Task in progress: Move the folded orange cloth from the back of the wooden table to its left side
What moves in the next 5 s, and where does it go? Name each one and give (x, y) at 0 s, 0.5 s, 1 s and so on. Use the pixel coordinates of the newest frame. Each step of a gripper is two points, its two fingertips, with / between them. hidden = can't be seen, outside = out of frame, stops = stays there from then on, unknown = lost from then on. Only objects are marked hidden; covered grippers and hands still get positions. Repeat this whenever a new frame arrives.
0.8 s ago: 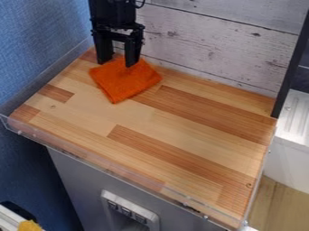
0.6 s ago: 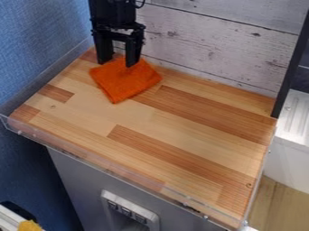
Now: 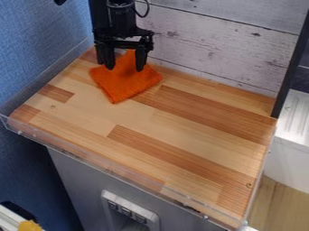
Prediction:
folded orange cloth: (125, 77) (125, 77) (125, 77) (118, 80) (108, 85) (98, 90) (85, 95) (80, 96) stops
black robot gripper: (111, 69)/(140, 71) (119, 75)/(133, 74) (123, 79)/(129, 79) (117, 85)/(121, 85) (104, 91)/(108, 91) (91, 97)/(96, 97) (75, 96)/(79, 96) (66, 84)/(79, 88) (84, 75)/(105, 81) (108, 67)/(134, 75) (131, 60)/(164, 69)

